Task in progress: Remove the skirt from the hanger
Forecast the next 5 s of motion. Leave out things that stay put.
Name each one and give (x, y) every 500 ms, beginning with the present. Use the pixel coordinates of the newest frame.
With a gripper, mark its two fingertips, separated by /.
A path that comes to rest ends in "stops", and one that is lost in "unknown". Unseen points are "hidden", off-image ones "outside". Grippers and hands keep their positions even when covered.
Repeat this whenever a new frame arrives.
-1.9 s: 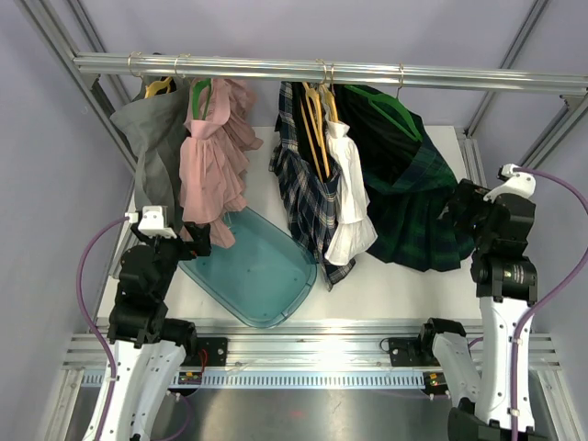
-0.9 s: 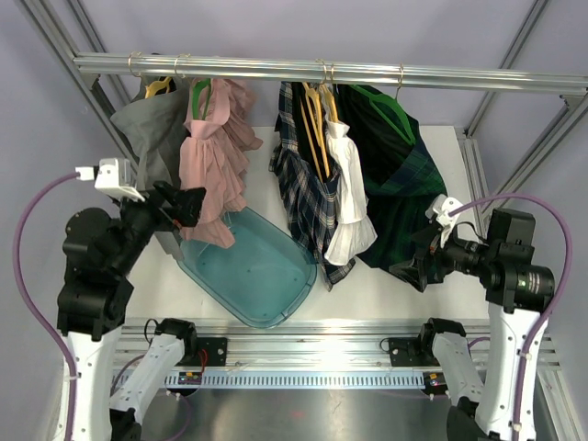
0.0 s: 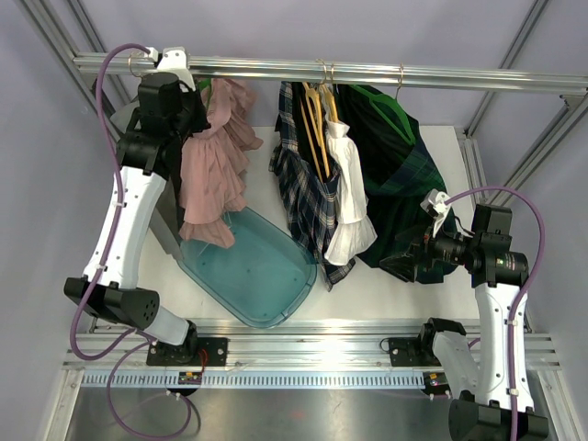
pink ruffled skirt: (215, 161) (214, 159) (213, 178) (224, 218) (252, 277) (284, 297) (316, 282) (331, 282) (330, 284) (324, 282) (325, 288)
green plastic hanger: (199, 97) (199, 95) (204, 114) (224, 171) (254, 244) (303, 259) (352, 242) (366, 239) (355, 241) (328, 245) (340, 238)
robot's left gripper: (197, 110)/(204, 109) (201, 106)/(201, 106) (191, 104)/(191, 104) (214, 182)/(214, 183) (234, 247)/(234, 247) (282, 260)/(282, 260) (336, 245)/(336, 245) (351, 242)/(351, 243) (336, 252)/(336, 252) (294, 268)/(294, 268) (302, 266)/(302, 266)
robot's right gripper: (382, 262)/(396, 237) (382, 262)/(396, 237) (382, 263)/(396, 237) (385, 266)/(399, 238) (396, 235)/(411, 195) (389, 242)/(400, 209) (390, 249)/(408, 227) (391, 237)/(407, 225) (401, 226)/(401, 226) (405, 226)/(405, 226) (400, 228)/(400, 228)

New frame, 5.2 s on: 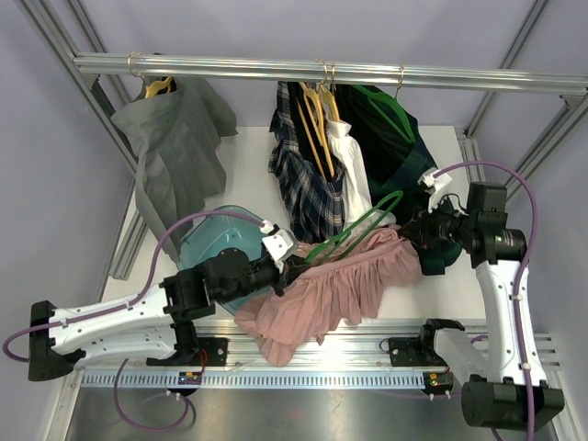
pink ruffled skirt: (326, 290) (324, 296) (321, 299) (318, 301) (319, 300) (323, 294) (326, 292) stops
green plastic hanger: (345, 235) (354, 238) (363, 252) (371, 265) (382, 273) (408, 273) (409, 271) (408, 267) (393, 265) (378, 264) (367, 265)
robot's left gripper: (310, 263)/(310, 263) (317, 261)/(317, 261) (332, 266)/(332, 267) (342, 266)/(342, 266) (345, 269)/(346, 273) (301, 247)/(326, 265) (312, 276)/(317, 278) (292, 283)/(292, 283) (285, 283)/(285, 283) (278, 265)/(278, 265) (285, 268)/(286, 268)
robot's right gripper: (399, 232)/(404, 228) (396, 265)/(407, 235) (385, 266)/(385, 229) (377, 273)/(374, 251) (376, 271)/(376, 271) (388, 264)/(388, 264) (389, 266)/(389, 266) (405, 258)/(405, 258) (410, 257)/(410, 257) (407, 267)/(407, 267) (404, 269)/(404, 269)

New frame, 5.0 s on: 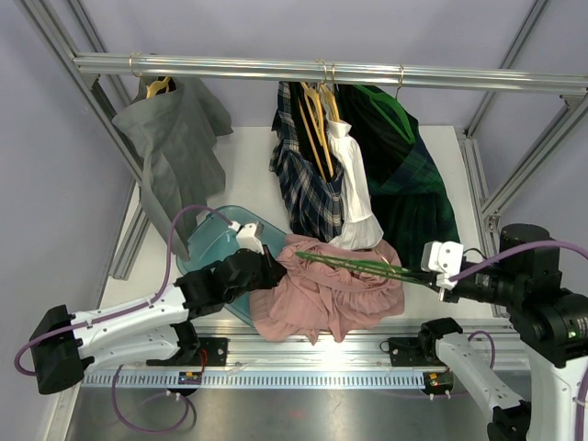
green plastic hanger: (367, 266) (366, 257) (354, 260) (354, 267) (354, 273) (352, 280) (355, 287) (363, 292) (370, 294) (369, 295) (334, 268)
robot's left gripper: (285, 268)/(285, 268) (277, 263)/(298, 280) (258, 244)/(276, 280) (307, 256)/(313, 293) (311, 277)/(311, 277) (305, 288)/(305, 288) (306, 301)/(306, 301) (319, 303)/(319, 303) (328, 304)/(328, 305) (327, 306)/(327, 306) (294, 299)/(294, 299)
robot's right gripper: (403, 270)/(403, 270) (400, 259)/(400, 259) (384, 257)/(384, 257) (378, 262)/(378, 262) (376, 268)/(376, 268) (377, 297)/(373, 265) (375, 299)/(372, 256) (369, 280)/(367, 243) (366, 269)/(364, 256) (371, 290)/(364, 256) (392, 257)/(407, 210)

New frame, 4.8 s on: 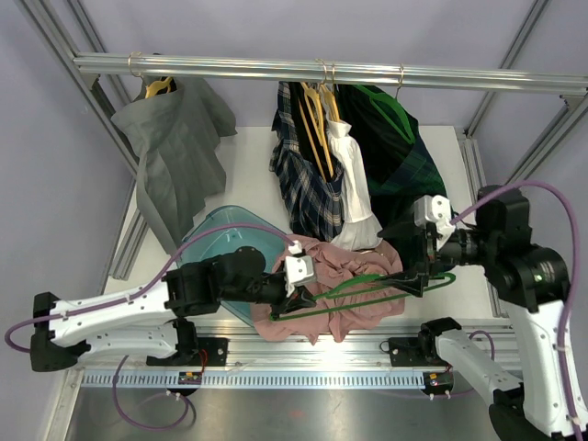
green plastic hanger: (362, 291) (301, 240) (239, 199) (233, 166) (244, 128) (256, 119) (255, 125) (247, 133) (254, 133) (257, 133) (249, 133)
robot's left gripper: (316, 303)/(316, 303) (261, 281)/(261, 281) (206, 244)/(206, 245) (213, 217)/(213, 217) (238, 170)/(238, 170) (254, 151)/(254, 151) (258, 150)/(263, 150) (227, 161)/(262, 161) (218, 221)/(247, 237) (280, 266)/(303, 292) (304, 269)/(307, 272)
robot's right gripper: (376, 278)/(378, 235) (406, 237)/(433, 196) (385, 251)/(407, 217) (370, 265)/(384, 235) (368, 274)/(381, 244) (369, 277)/(380, 245) (369, 278)/(381, 246) (370, 288)/(379, 253) (372, 285)/(381, 251) stops

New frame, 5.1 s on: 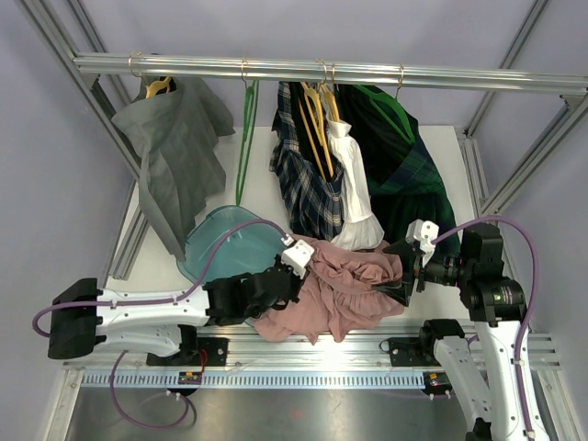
pink ruffled skirt: (327, 289) (302, 282) (208, 278) (200, 236) (235, 257) (247, 271) stops
grey pleated skirt: (175, 152) (175, 152) (175, 152) (175, 152) (175, 152) (175, 152) (175, 152) (175, 152) (175, 152) (176, 149) (185, 137)
robot's left gripper: (308, 271)/(308, 271) (270, 243)/(270, 243) (186, 205)/(186, 205) (167, 166)/(167, 166) (220, 205)/(220, 205) (243, 256)/(250, 256) (223, 246)/(254, 246) (162, 204)/(202, 205) (138, 153)/(182, 145) (137, 149)/(169, 140) (167, 151)/(167, 151)

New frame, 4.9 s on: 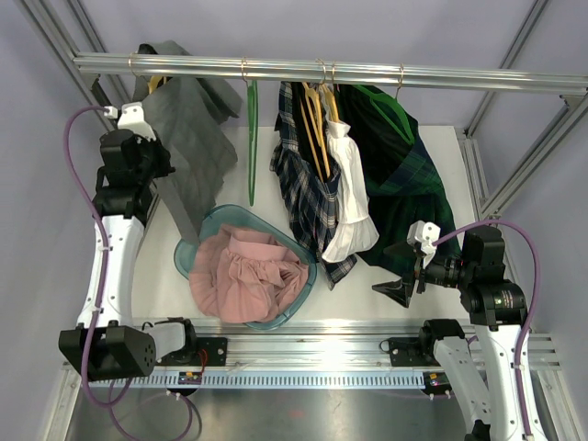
green plastic hanger: (252, 133) (251, 133) (254, 133) (249, 133) (250, 133) (252, 133) (251, 133) (251, 133) (253, 142) (253, 150) (252, 151)
grey pleated skirt: (187, 133) (175, 160) (178, 167) (175, 173) (174, 165) (172, 155) (173, 147) (170, 144) (168, 145) (166, 148) (163, 152)
yellow hanger: (154, 91) (150, 96) (149, 99) (147, 103) (147, 98) (145, 95) (147, 94) (146, 93) (139, 99) (130, 104) (127, 105)
robot's left gripper: (166, 152)/(166, 152) (160, 150)/(161, 150) (157, 147)/(157, 147) (152, 141)/(152, 141) (154, 145)/(155, 145) (140, 144)/(170, 139) (134, 141)/(163, 135) (153, 136)/(154, 136) (156, 144)/(157, 143) (149, 147)/(150, 146) (145, 163)/(146, 163)

